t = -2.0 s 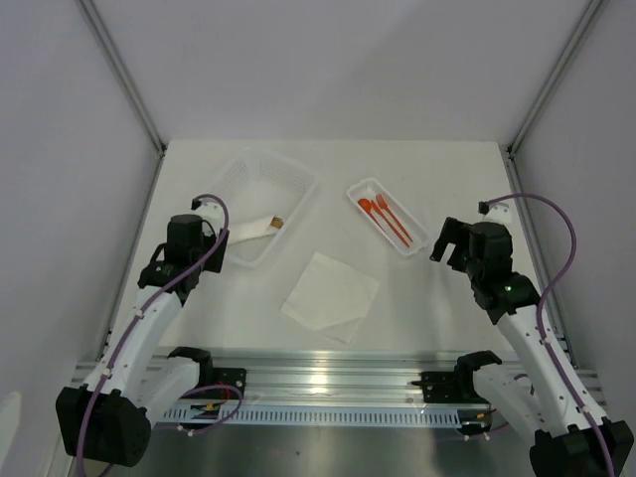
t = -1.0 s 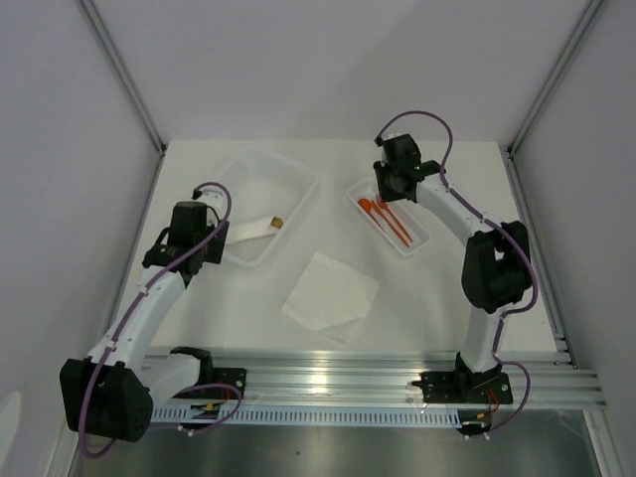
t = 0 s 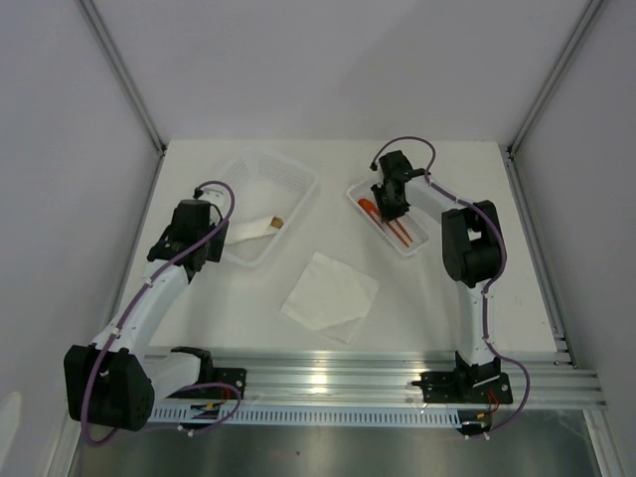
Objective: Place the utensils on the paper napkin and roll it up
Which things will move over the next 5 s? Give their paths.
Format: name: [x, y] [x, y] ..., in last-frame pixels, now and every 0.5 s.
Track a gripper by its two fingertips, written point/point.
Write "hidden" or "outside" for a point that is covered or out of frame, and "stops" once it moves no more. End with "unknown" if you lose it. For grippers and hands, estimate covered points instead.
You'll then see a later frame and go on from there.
orange plastic knife: [389, 224] [385, 220] [387, 218] [391, 210] [346, 262] [324, 291] [328, 291] [332, 290] stops
robot's right gripper: [383, 222]/[387, 221] [384, 221]/[384, 221] [386, 215]/[386, 215] [391, 204]/[391, 204] [330, 263]/[330, 263] [323, 282]/[323, 282] [330, 281]/[330, 281] [332, 284]/[332, 284] [328, 281]/[328, 281] stops

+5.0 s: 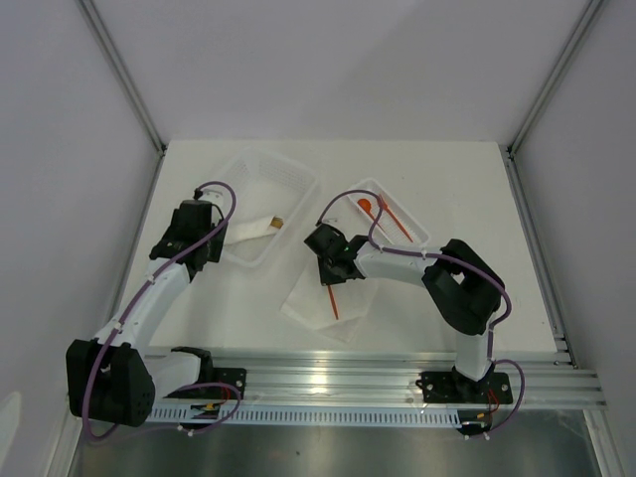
orange plastic fork: [395, 218] [395, 218] [395, 218] [395, 217] [395, 217] [397, 215] [398, 214] [392, 218] [391, 217] [380, 216] [337, 260]
robot's right gripper: [328, 280]/[328, 280] [327, 280]/[330, 280] [319, 271]/[332, 269] [386, 194]/[391, 194] [385, 221]/[390, 220] [391, 215]/[396, 214] [392, 215]/[400, 213] [388, 217]/[391, 217] [389, 217]/[390, 217] [389, 198]/[390, 198] [318, 270]/[318, 270]

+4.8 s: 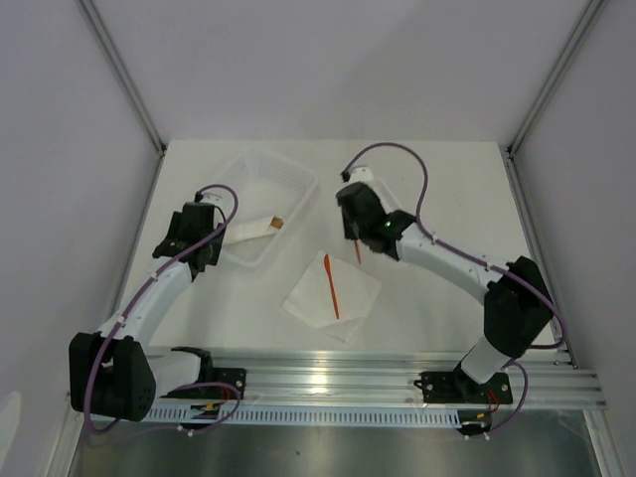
orange plastic fork: [354, 231] [319, 291] [323, 287] stops
robot's right gripper: [353, 223]/[354, 223] [317, 285]/[317, 285] [323, 281]/[323, 281] [324, 282]/[325, 282] [325, 283]/[325, 282] [323, 282]/[324, 282] [324, 282]/[326, 282] [323, 283]/[327, 282] [333, 229]/[342, 228] [380, 215]/[386, 215] [376, 217]/[381, 217]

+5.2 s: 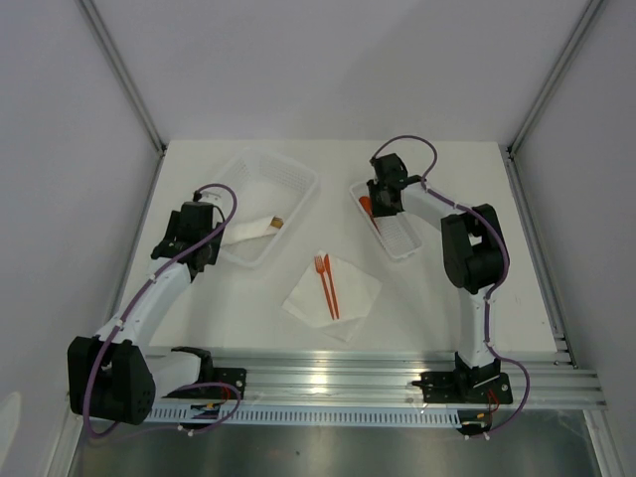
orange plastic spoon: [374, 221] [377, 219] [382, 217] [382, 209] [339, 281] [339, 284] stops
robot's right gripper: [374, 216]/[379, 215] [375, 218]/[380, 217] [383, 216]/[383, 216] [386, 199]/[387, 199] [335, 277]/[335, 277] stops

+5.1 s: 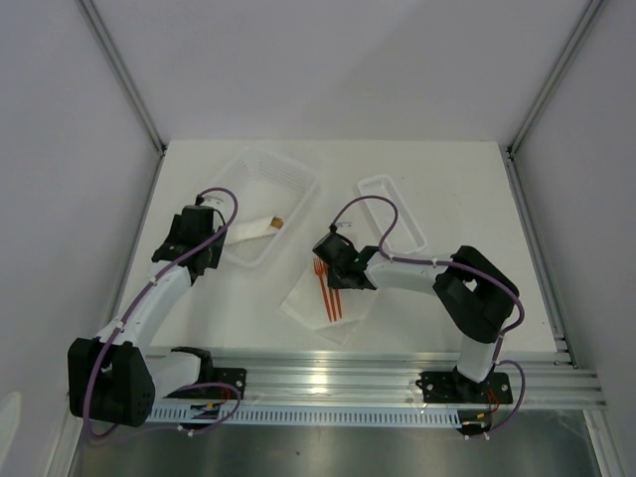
robot's left gripper: [176, 249]/[204, 255] [176, 249]/[204, 255] [177, 249]/[204, 255] [259, 248]/[270, 260] [288, 268]/[295, 281] [299, 265]/[304, 278] stops
robot's right gripper: [335, 281]/[336, 281] [332, 279]/[340, 279] [344, 280]/[344, 280] [366, 332]/[366, 332] [358, 340]/[358, 340] [352, 337]/[352, 337] [340, 332]/[340, 332] [336, 345]/[336, 345] [335, 354]/[335, 354] [322, 335]/[322, 335] [327, 320]/[327, 320]

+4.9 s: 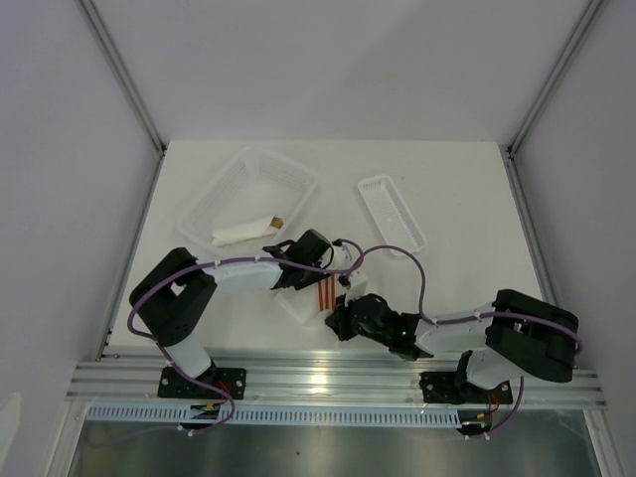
robot's left gripper: [298, 264]/[304, 277] [298, 264]/[304, 277] [295, 264]/[301, 278] [292, 265]/[298, 279] [297, 282]/[302, 294] [283, 284]/[286, 297] [308, 310]/[306, 320] [313, 318]/[311, 326] [320, 315]/[320, 319] [315, 319]/[315, 321] [315, 315]/[315, 318]
robot's right gripper: [326, 320]/[326, 320] [326, 313]/[326, 313] [322, 309]/[322, 309] [324, 305]/[324, 305] [321, 308]/[321, 308] [324, 307]/[324, 307] [324, 306]/[324, 306] [320, 304]/[320, 304] [320, 306]/[320, 306] [320, 306]/[320, 306] [325, 303]/[325, 303]

